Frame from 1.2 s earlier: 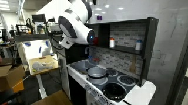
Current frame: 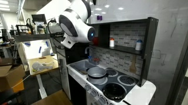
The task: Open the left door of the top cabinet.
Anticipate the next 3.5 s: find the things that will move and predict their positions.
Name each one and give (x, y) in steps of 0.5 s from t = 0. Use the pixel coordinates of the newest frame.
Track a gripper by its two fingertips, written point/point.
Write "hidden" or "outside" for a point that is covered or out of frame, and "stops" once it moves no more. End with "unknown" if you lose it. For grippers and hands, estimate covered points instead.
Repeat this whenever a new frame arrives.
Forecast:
black robot gripper: (59, 37)/(55, 35) (57, 40)/(53, 38) (56, 40)/(51, 39) (54, 39)/(49, 38) (53, 40)/(48, 38) (52, 40)/(47, 37) (53, 41)/(48, 38) (53, 39)/(48, 37)

